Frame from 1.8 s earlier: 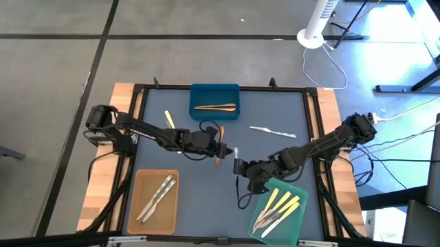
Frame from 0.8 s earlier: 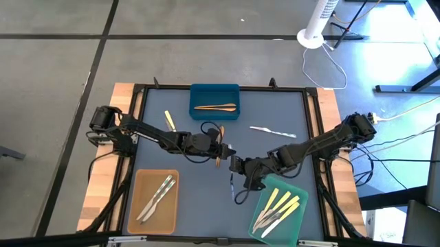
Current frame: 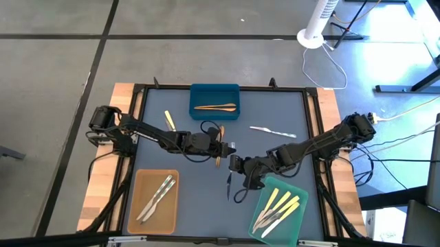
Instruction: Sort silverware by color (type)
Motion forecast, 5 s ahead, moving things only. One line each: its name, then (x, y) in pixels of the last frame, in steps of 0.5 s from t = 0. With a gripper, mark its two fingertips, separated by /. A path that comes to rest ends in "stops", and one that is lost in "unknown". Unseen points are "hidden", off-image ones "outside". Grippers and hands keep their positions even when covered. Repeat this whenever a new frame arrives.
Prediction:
silver table knife: (230, 172) (230, 172) (227, 172) (223, 173) (207, 176) (187, 182) (176, 187) (164, 192) (157, 195) stops
robot's left gripper: (234, 151)/(235, 151) (234, 151)/(235, 152) (233, 152)/(233, 152) (232, 154)/(233, 154) (224, 159)/(224, 160) (193, 173)/(194, 174) (175, 182)/(176, 183) (168, 181)/(169, 182) stops
robot's right gripper: (231, 168)/(231, 168) (231, 169)/(231, 169) (233, 170)/(228, 168) (234, 175)/(229, 170) (239, 183)/(234, 177) stops

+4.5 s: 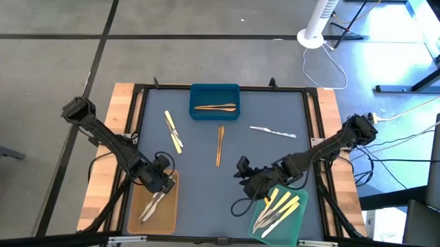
robot's left gripper: (167, 181)/(168, 182) (165, 182)/(168, 184) (163, 181)/(169, 185) (164, 185)/(169, 189) (165, 190)/(170, 194) (166, 190)/(171, 193) (170, 180)/(174, 180) (177, 156)/(179, 157) (179, 137)/(182, 140) (180, 126)/(185, 128) (183, 132)/(187, 133)
robot's right gripper: (239, 182)/(234, 176) (239, 182)/(234, 176) (239, 182)/(234, 176) (238, 179)/(234, 173) (238, 179)/(234, 173) (237, 177)/(233, 170) (235, 168)/(231, 161) (232, 166)/(229, 158) (234, 165)/(231, 157) (244, 165)/(241, 157) (245, 166)/(243, 157)

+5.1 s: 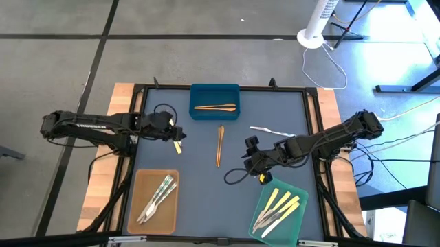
yellow-handled knife: (173, 135) (173, 135) (173, 135) (173, 135) (172, 135) (171, 135) (170, 135) (171, 135) (173, 134) (180, 134) (197, 140)
robot's left gripper: (182, 136)/(187, 136) (172, 146)/(178, 146) (173, 147)/(179, 148) (174, 147)/(181, 147) (172, 148)/(179, 148) (166, 148)/(173, 149) (166, 148)/(171, 149) (167, 149)/(170, 150) (168, 147)/(172, 148) (174, 143)/(177, 143) (200, 143)/(202, 143)

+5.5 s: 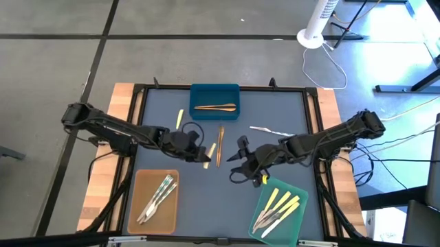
yellow-handled knife: (213, 146) (219, 152) (225, 158) (226, 159) (227, 162) (228, 164) (229, 167) (234, 173) (248, 180) (269, 192) (277, 206)
robot's left gripper: (208, 160)/(210, 160) (216, 173)/(218, 173) (218, 174)/(220, 174) (219, 174)/(220, 174) (218, 175)/(220, 175) (218, 174)/(220, 174) (217, 176)/(220, 176) (220, 169)/(221, 171) (222, 162)/(223, 165) stops
robot's right gripper: (231, 170)/(228, 161) (225, 173)/(221, 166) (223, 171)/(219, 164) (222, 170)/(218, 164) (220, 167)/(220, 166) (220, 167)/(220, 167) (222, 172)/(222, 172) (231, 180)/(231, 180) (235, 181)/(235, 180) (262, 186)/(262, 186) (267, 199)/(268, 199)

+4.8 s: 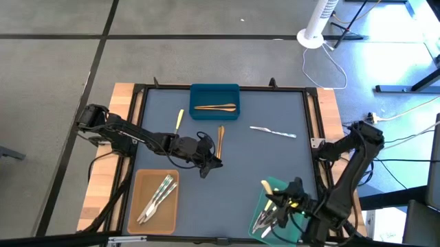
yellow-handled knife: (276, 204) (277, 209) (278, 211) (278, 211) (277, 210) (277, 211) (278, 212) (278, 213) (278, 215) stops
robot's right gripper: (267, 193)/(267, 192) (267, 204)/(268, 203) (270, 204)/(271, 203) (271, 203)/(271, 203) (270, 205)/(272, 201) (269, 206)/(273, 200) (270, 201)/(275, 195) (270, 196)/(276, 191) (274, 193)/(279, 185) (278, 182)/(283, 174) (275, 164)/(279, 156)

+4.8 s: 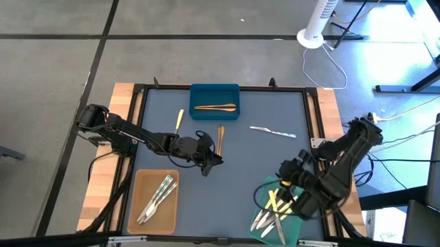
robot's right gripper: (276, 173)/(281, 164) (277, 148)/(281, 139) (285, 121)/(290, 113) (291, 107)/(295, 99) (283, 118)/(286, 111) (283, 127)/(285, 120) (279, 129)/(281, 123) (278, 131)/(280, 125) stops

